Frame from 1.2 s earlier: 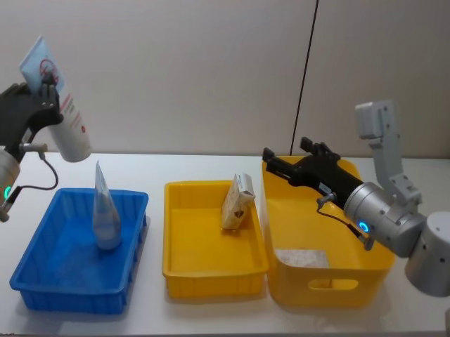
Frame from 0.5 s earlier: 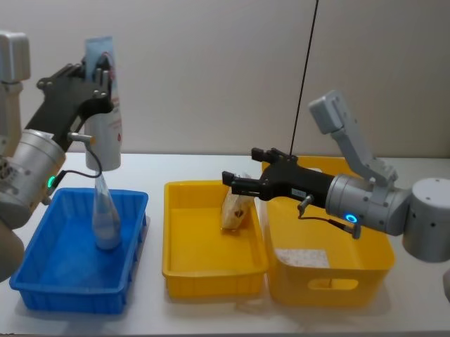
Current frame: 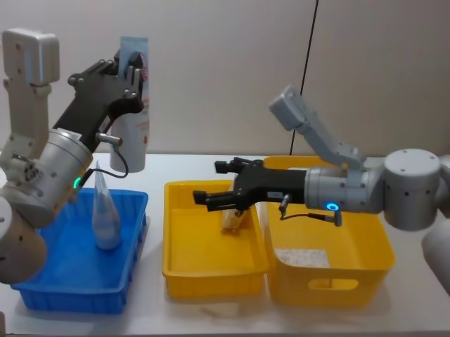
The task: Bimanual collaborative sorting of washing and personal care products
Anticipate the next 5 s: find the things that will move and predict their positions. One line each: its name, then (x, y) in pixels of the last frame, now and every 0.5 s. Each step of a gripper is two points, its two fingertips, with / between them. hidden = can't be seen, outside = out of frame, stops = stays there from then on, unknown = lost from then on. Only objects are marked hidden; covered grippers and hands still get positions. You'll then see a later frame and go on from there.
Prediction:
blue and white tube: (131, 106) (142, 109) (139, 110) (135, 111) (131, 112) (127, 112) (127, 112) (125, 112) (155, 108) (198, 105) (252, 110)
robot's left gripper: (128, 54)/(137, 56) (139, 57)/(148, 60) (138, 59)/(147, 62) (135, 57)/(144, 59) (133, 56)/(143, 58) (132, 55)/(141, 57) (132, 55)/(142, 57) (125, 51)/(155, 58) (112, 49)/(166, 62) stops
robot's right gripper: (193, 196)/(214, 166) (160, 187)/(176, 157) (133, 167)/(149, 138) (107, 150)/(120, 126) (101, 142)/(109, 128) (101, 138)/(105, 131) (100, 138)/(104, 131) (100, 137)/(104, 130) (127, 128)/(132, 122) (177, 123)/(183, 118) (230, 125)/(237, 121)

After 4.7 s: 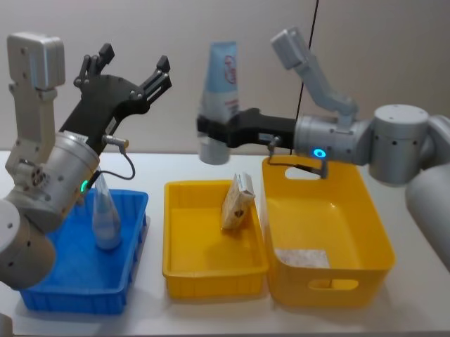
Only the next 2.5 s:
blue and white tube: (219, 105) (274, 114) (327, 131) (362, 144) (356, 132) (337, 117)
robot's right gripper: (199, 122)/(205, 118) (256, 130)/(263, 127) (309, 148)/(317, 146) (350, 164)/(359, 163) (343, 152)/(351, 150) (320, 130)/(328, 127)

